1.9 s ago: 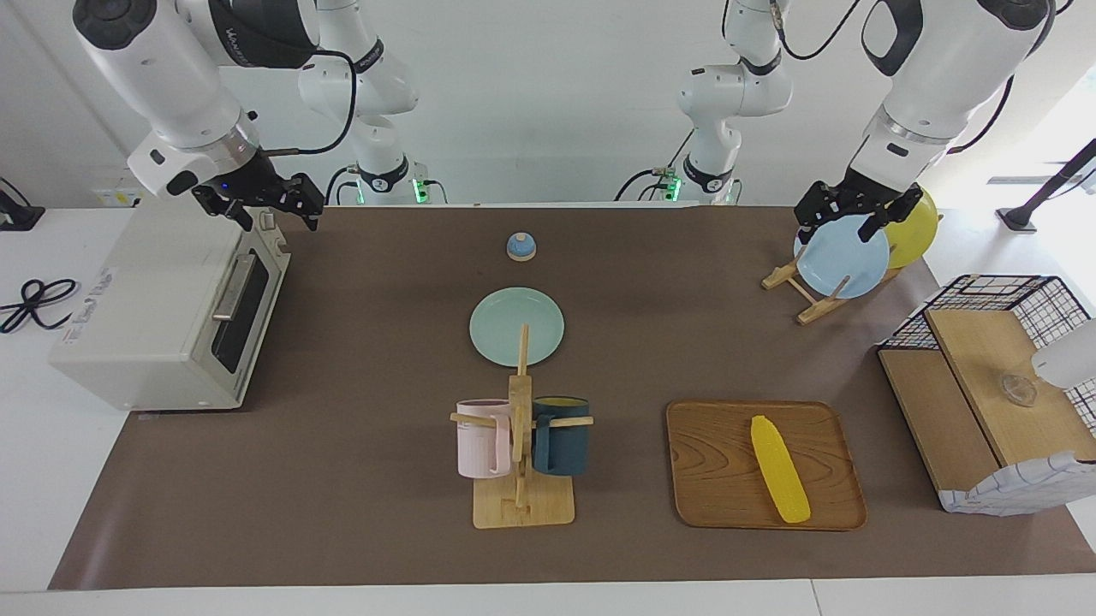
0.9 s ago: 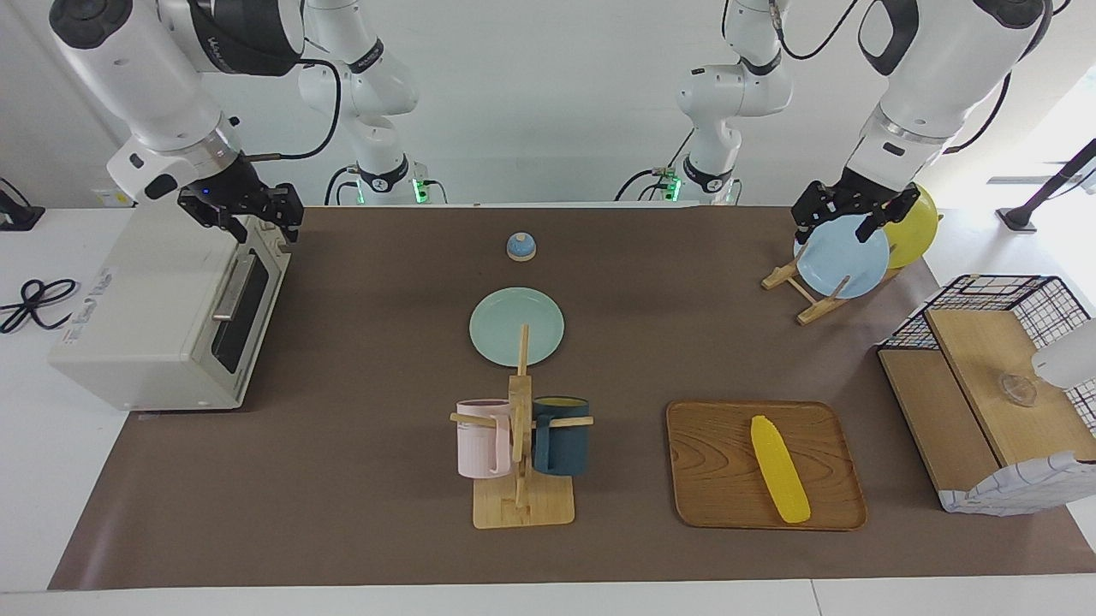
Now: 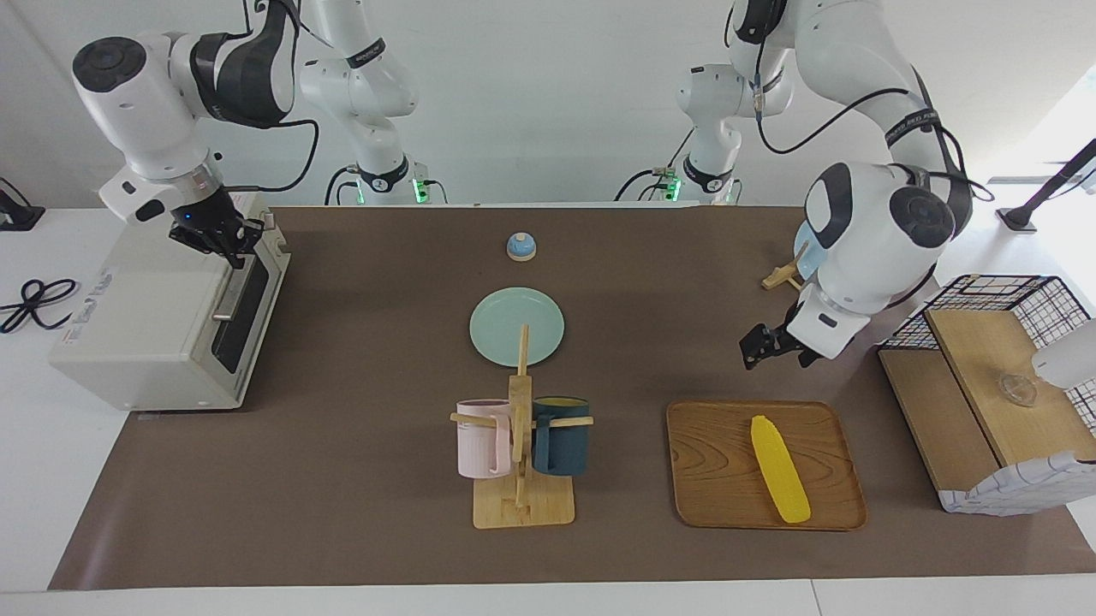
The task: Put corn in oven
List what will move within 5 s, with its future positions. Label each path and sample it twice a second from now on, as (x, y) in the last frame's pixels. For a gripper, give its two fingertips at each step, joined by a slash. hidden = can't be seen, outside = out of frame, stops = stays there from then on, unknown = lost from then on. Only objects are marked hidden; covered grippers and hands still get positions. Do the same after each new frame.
yellow corn cob: (781, 469) (781, 469) (781, 469) (781, 469) (781, 469) (778, 466) (767, 415) (645, 329) (570, 302) (521, 297) (517, 318)
oven door with glass window: (245, 313) (245, 313) (245, 313) (246, 313) (256, 313) (272, 316) (288, 325) (298, 334) stops
robot's left gripper: (752, 368)/(803, 366) (754, 436)/(805, 432) (767, 461)/(818, 456) (764, 479)/(815, 474) (769, 488)/(806, 485) (770, 489)/(800, 486) (761, 439)/(791, 435) (638, 346)/(666, 342) (537, 302)/(564, 301) (499, 305)/(525, 306) (500, 324)/(526, 326)
robot's right gripper: (237, 265)/(238, 265) (237, 274)/(237, 274) (239, 275)/(239, 275) (246, 276)/(247, 276) (280, 286)/(280, 286) (316, 313)/(317, 313) (334, 333)/(334, 333) (346, 345)/(347, 345) (362, 357)/(362, 357) (351, 334)/(371, 333) (348, 302)/(399, 297)

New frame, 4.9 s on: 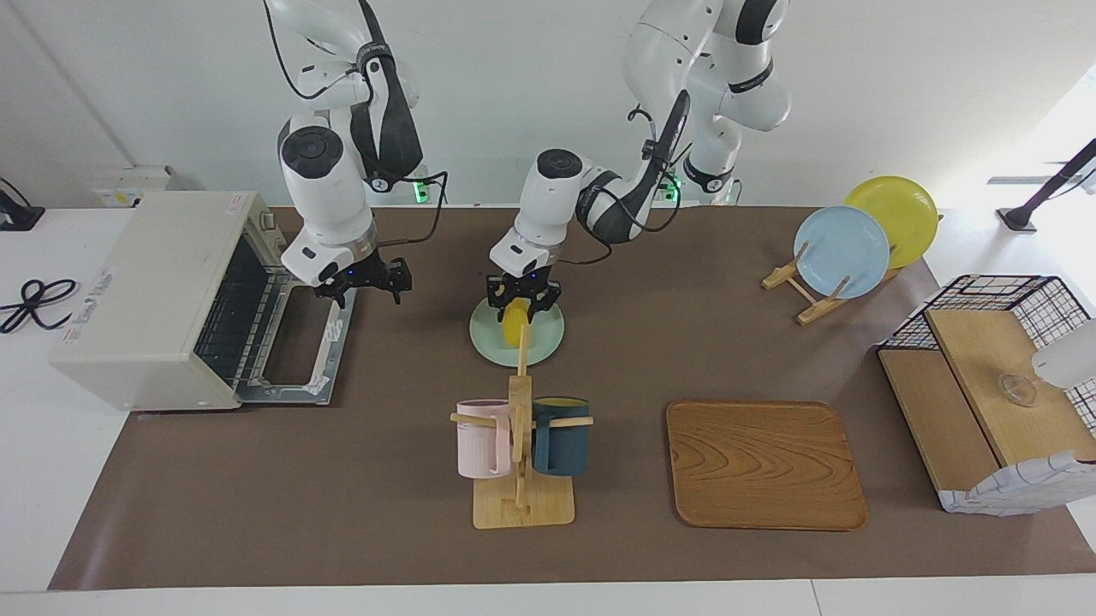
yellow corn cob: (515, 317) (520, 323) (521, 323) (521, 323) (521, 323) (521, 323) (520, 324) (511, 328) (477, 323) (392, 314) (304, 317)
pale green plate: (517, 325) (517, 325) (517, 325) (517, 325) (517, 325) (517, 325) (516, 326) (511, 329) (476, 324) (391, 314) (307, 314)
robot's left gripper: (499, 323)/(525, 324) (504, 329)/(531, 332) (513, 324)/(558, 326) (595, 306)/(643, 304) (726, 273)/(777, 270) (796, 231)/(850, 227) (793, 213)/(848, 209) (800, 228)/(853, 223) (793, 235)/(847, 232) (799, 250)/(854, 247) (795, 247)/(850, 245)
robot's right gripper: (345, 306)/(394, 302) (357, 298)/(408, 293) (361, 296)/(412, 291) (401, 291)/(451, 282) (495, 294)/(541, 288) (541, 326)/(577, 322) (547, 333)/(569, 330) (554, 331)/(557, 331) (531, 322)/(532, 322) (434, 309)/(436, 309) (360, 311)/(361, 311)

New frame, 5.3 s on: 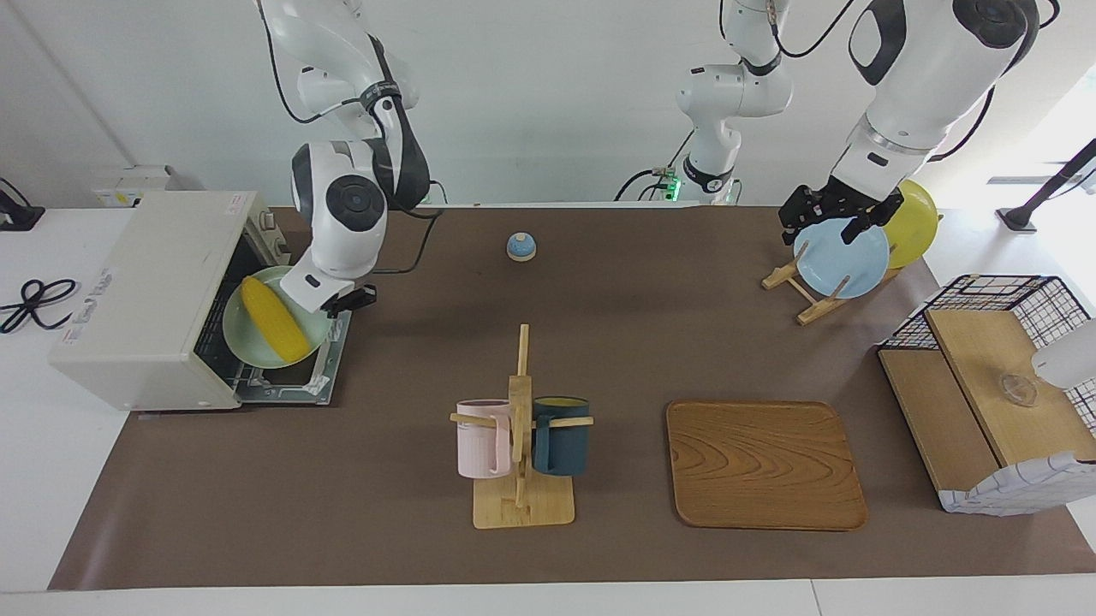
yellow corn cob: (274, 320) (249, 320) (226, 313) (232, 308) (236, 307) (238, 306) (238, 306) (238, 306) (238, 306) (236, 305) (223, 303)
pale green plate: (277, 317) (254, 318) (232, 314) (237, 311) (239, 311) (240, 311) (240, 311) (240, 311) (240, 311) (235, 309) (217, 308)
oven door with glass window: (300, 337) (300, 337) (300, 337) (300, 337) (300, 337) (300, 337) (300, 337) (300, 337) (300, 337) (290, 328) (266, 316)
robot's right gripper: (329, 314)/(331, 314) (307, 311)/(309, 311) (279, 305)/(280, 305) (264, 303)/(292, 303) (286, 308)/(305, 307) (362, 312)/(362, 312) (372, 320)/(373, 320) (364, 311)/(364, 311) (357, 303)/(357, 303) (343, 293)/(344, 293) (297, 264)/(297, 264)

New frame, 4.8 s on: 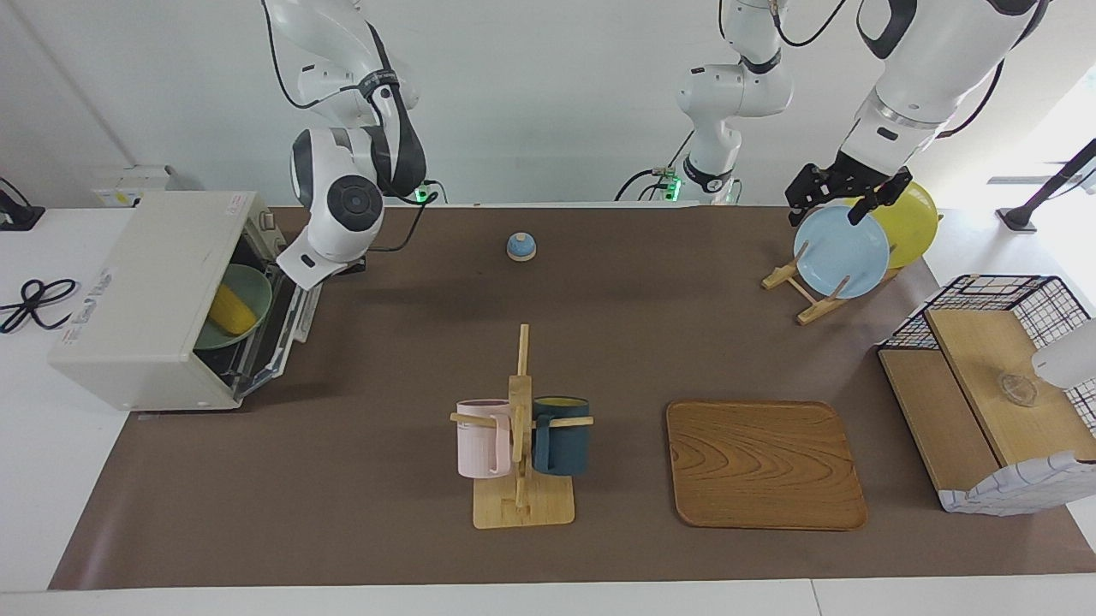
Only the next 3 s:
oven door with glass window: (277, 318) (246, 313) stops
robot's right gripper: (319, 274)/(319, 274) (248, 251)/(248, 251) (245, 250)/(245, 250) (245, 232)/(261, 232) (231, 210)/(293, 206) (240, 224)/(303, 223) (229, 222)/(293, 222)

